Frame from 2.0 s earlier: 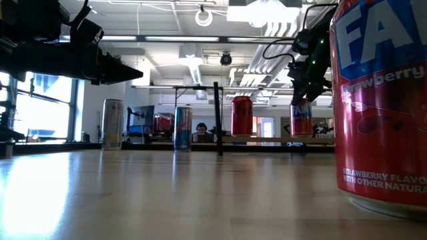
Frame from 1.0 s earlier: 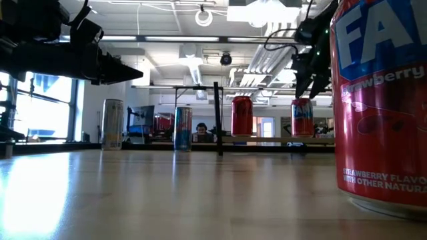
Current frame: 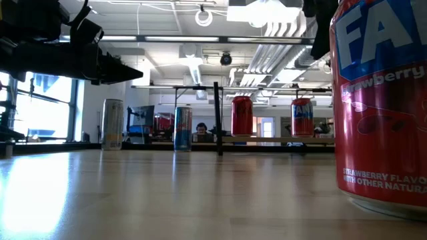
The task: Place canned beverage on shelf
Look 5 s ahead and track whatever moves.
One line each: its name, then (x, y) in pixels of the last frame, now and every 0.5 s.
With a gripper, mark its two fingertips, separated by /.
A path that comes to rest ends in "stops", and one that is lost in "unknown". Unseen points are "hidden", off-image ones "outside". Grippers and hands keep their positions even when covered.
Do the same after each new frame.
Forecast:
slim blue can: hidden hidden hidden hidden hidden (291, 76) (275, 95) (271, 103) (271, 108) (271, 114) (272, 115)
robot's right gripper: (313, 56)/(315, 60) (384, 63)/(387, 64) (402, 71)/(423, 74) (400, 96)/(416, 100) (341, 60)/(349, 69) (277, 59)/(281, 62) (266, 86)/(270, 88) (268, 93)/(271, 95) (268, 95)/(271, 97) (268, 103)/(270, 105) (268, 104)/(273, 105)

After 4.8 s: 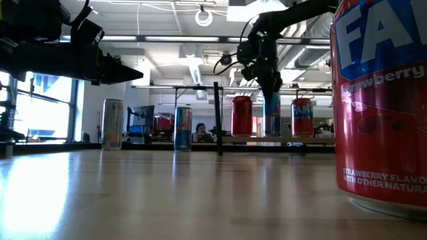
robot's left gripper: (144, 75)/(144, 75) (144, 75)/(144, 75) (144, 75)/(144, 75) (144, 75)/(144, 75) (144, 77)/(144, 77) (144, 76)/(144, 76) (144, 79)/(144, 79) (143, 84)/(143, 84) (142, 86)/(142, 86) (141, 92)/(141, 92) (140, 93)/(140, 93)
robot's right gripper: (268, 103)/(272, 105) (268, 104)/(273, 105) (268, 92)/(275, 93) (255, 55)/(259, 58) (227, 56)/(227, 56) (248, 60)/(248, 60) (352, 55)/(352, 55) outside outside stops

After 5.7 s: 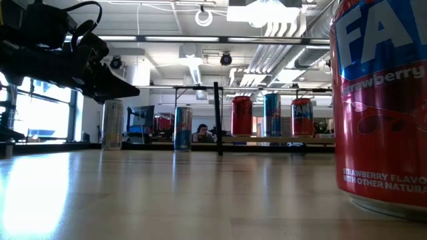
robot's left gripper: (140, 93)/(140, 93) (140, 94)/(140, 94) (140, 94)/(140, 94) (140, 94)/(140, 94) (140, 94)/(140, 94) (140, 94)/(140, 94) (140, 94)/(140, 94) (138, 99)/(138, 99) (137, 102)/(137, 102) stops

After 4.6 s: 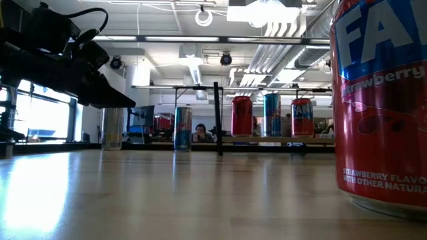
slim silver and yellow can: hidden hidden hidden hidden hidden hidden hidden hidden (325, 82) (323, 84) (335, 98)
robot's right gripper: outside outside outside outside outside outside outside (417, 52)/(422, 54) (331, 44)/(350, 47) (318, 58)/(334, 59) (334, 78)/(349, 75)

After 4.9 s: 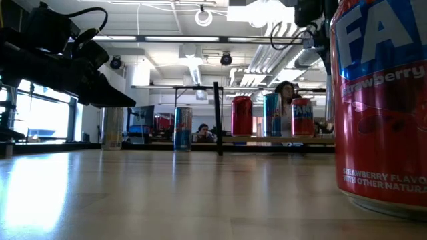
slim silver and yellow can: (336, 96) (328, 108) (330, 111) stops
robot's left gripper: (136, 104)/(136, 104) (137, 103)/(137, 103) (137, 103)/(137, 103) (137, 103)/(137, 103) (138, 99)/(138, 99) (138, 99)/(138, 99) (138, 99)/(138, 99) (138, 99)/(138, 99) (140, 98)/(140, 98) (147, 82)/(147, 82) (154, 80)/(154, 80)
robot's right gripper: (331, 74)/(347, 72) (322, 89)/(336, 86) (322, 92)/(336, 88) (321, 94)/(335, 90) (320, 97)/(337, 93) (320, 98)/(338, 93) (317, 90)/(335, 86) (306, 70)/(319, 68) (261, 59)/(262, 59) (253, 75)/(253, 75) (264, 82)/(264, 82)

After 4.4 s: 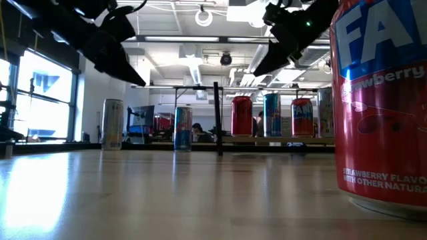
robot's left gripper: (146, 85)/(146, 85) (152, 80)/(152, 80) (138, 86)/(138, 86) (124, 83)/(124, 83) (113, 88)/(117, 91) (105, 100)/(110, 105) (106, 102)/(115, 106) (107, 97)/(115, 101) (106, 99)/(115, 103) (106, 99)/(114, 104) (110, 101)/(118, 105)
robot's right gripper: (254, 75)/(254, 75) (262, 76)/(262, 76) (261, 77)/(261, 77) (257, 77)/(257, 77) (257, 93)/(257, 93) stops

